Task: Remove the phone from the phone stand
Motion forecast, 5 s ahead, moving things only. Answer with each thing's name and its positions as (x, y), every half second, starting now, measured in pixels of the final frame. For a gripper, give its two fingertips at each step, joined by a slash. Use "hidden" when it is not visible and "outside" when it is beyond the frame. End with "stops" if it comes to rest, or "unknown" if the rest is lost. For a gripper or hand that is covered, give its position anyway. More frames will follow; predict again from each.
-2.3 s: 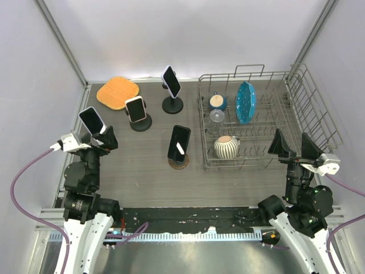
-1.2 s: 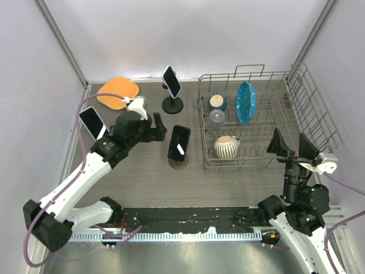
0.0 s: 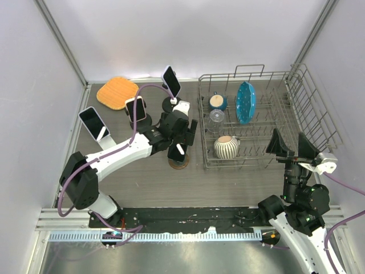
black phone: (179, 143) (179, 143) (179, 143) (177, 141) (162, 135) (145, 157) (148, 161) (151, 162) stops
robot's left gripper: (172, 131)/(192, 137) (172, 132)/(191, 137) (174, 134)/(192, 140) (174, 133)/(190, 137) (155, 124)/(173, 126) (137, 147)/(154, 149) (142, 155)/(158, 157) (145, 154)/(160, 156) (145, 149)/(164, 150) (135, 135)/(156, 133) (92, 136)/(113, 126)

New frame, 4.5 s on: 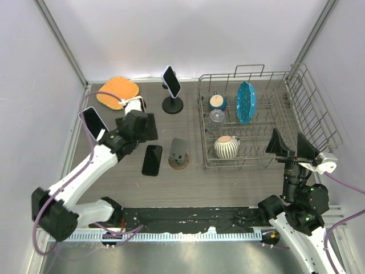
phone in lavender case: (94, 124) (94, 124) (94, 124) (94, 124) (94, 124) (94, 124) (94, 124) (95, 123) (108, 122) (121, 138) (132, 160)
robot's left gripper: (132, 134)/(153, 131) (89, 135)/(110, 125) (74, 125)/(92, 112) (79, 122)/(96, 111) (80, 124)/(96, 113) (81, 126)/(97, 114) (84, 125)/(97, 115) (83, 125)/(96, 115) (94, 113)/(111, 106) (120, 137)/(138, 137) (125, 154)/(142, 154)
robot's right gripper: (276, 128)/(299, 132) (275, 128)/(298, 132) (271, 129)/(294, 131) stops

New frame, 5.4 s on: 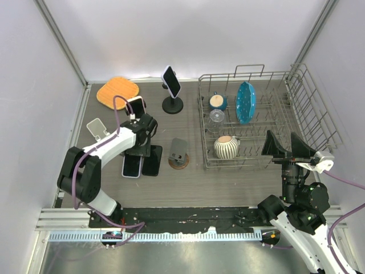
black phone: (152, 160) (153, 160) (159, 160) (161, 160) (161, 160) (161, 160) (162, 160) (166, 159) (169, 159) stops
phone in lavender case: (133, 162) (135, 160) (140, 161) (143, 163) (143, 164) (143, 164) (144, 163) (149, 162) (153, 162) stops
grey stand with wooden base: (179, 154) (179, 154) (180, 154) (180, 154) (180, 154) (180, 154) (181, 154) (184, 153) (189, 152) stops
robot's left gripper: (125, 155)/(141, 156) (128, 154)/(143, 156) (136, 157)/(151, 158) (136, 159)/(152, 158) (135, 160)/(152, 158) (131, 158)/(150, 153) (132, 166)/(148, 156) (141, 161)/(155, 151) (143, 163)/(157, 152) (131, 138)/(151, 130) (125, 118)/(146, 112)

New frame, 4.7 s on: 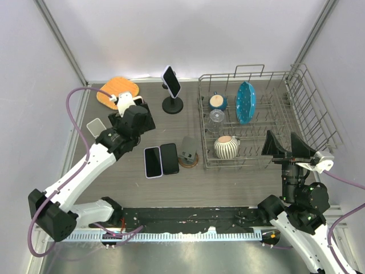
grey stand with wooden base: (189, 152) (189, 152) (189, 152) (189, 152) (189, 152) (189, 152) (189, 152) (189, 152) (189, 152) (181, 142) (131, 133)
robot's left gripper: (127, 126)/(148, 119) (124, 114)/(145, 108) (120, 112)/(142, 106) (113, 127)/(136, 124) (155, 134)/(174, 138) (173, 134)/(191, 142) (178, 139)/(196, 145) (180, 146)/(199, 153) (179, 147)/(198, 152) (179, 138)/(194, 141) (119, 131)/(134, 126)
robot's right gripper: (270, 130)/(292, 131) (270, 130)/(292, 131) (253, 126)/(277, 123) (203, 137)/(220, 128) (229, 123)/(251, 117) (246, 128)/(271, 124) (255, 124)/(281, 123) (251, 124)/(277, 122) (253, 125)/(278, 124) stops

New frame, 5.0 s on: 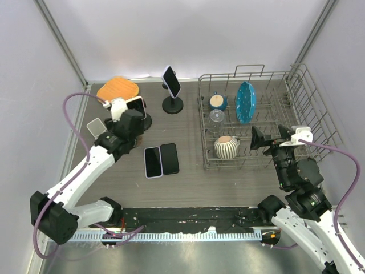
grey stand with wooden base: (131, 133) (123, 125) (119, 122) (119, 123) (118, 124) (118, 124) (118, 124) (118, 124) (118, 124) hidden hidden
phone in pink case: (136, 109) (136, 109) (136, 109) (137, 109) (137, 109) (137, 109) (137, 109) (139, 110) (142, 111) (158, 117) (180, 144)
black round-base phone stand: (140, 118) (140, 118) (140, 118) (140, 118) (140, 118) (140, 118) (140, 118) (141, 119) (142, 121) (161, 129) (178, 156)
robot's left gripper: (120, 131)/(135, 126) (107, 133)/(119, 126) (107, 112)/(120, 106) (109, 121)/(121, 115) (104, 121)/(121, 112) (95, 103)/(114, 93) (120, 98)/(139, 100) (133, 105)/(145, 110) (139, 107)/(141, 107) (154, 109)/(156, 110) (184, 148)/(186, 149)
robot's right gripper: (254, 126)/(279, 124) (254, 126)/(279, 125) (254, 126)/(279, 125) (251, 127)/(275, 125) (251, 127)/(275, 125) (250, 127)/(275, 125) (249, 127)/(273, 124) (248, 128)/(272, 124) (247, 128)/(272, 124) (245, 128)/(269, 124) (246, 134)/(268, 130)

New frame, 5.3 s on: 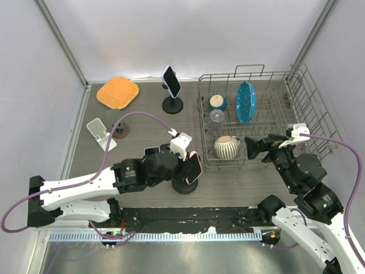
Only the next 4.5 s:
phone in pink case: (193, 167) (201, 167) (205, 168) (206, 169) (206, 169) (206, 170) (209, 171) (214, 173) (212, 172) (208, 170)
black round-base phone stand: (185, 178) (192, 177) (196, 176) (197, 176) (197, 177) (196, 177) (198, 181) (203, 187) (201, 186) (197, 184)
robot's left gripper: (189, 162)/(191, 164) (200, 164)/(203, 165) (200, 159)/(217, 166) (184, 145)/(201, 154) (183, 159)/(194, 168) (191, 164)/(200, 172) (194, 173)/(202, 180) (187, 166)/(197, 177) (194, 170)/(205, 184) (197, 170)/(202, 175)
robot's right gripper: (246, 137)/(269, 134) (243, 138)/(265, 135) (239, 138)/(260, 135) (229, 143)/(249, 140) (217, 154)/(235, 153) (196, 166)/(213, 162) (201, 164)/(214, 161) (208, 163)/(212, 162) (202, 164)/(205, 162) (200, 161)/(203, 159)

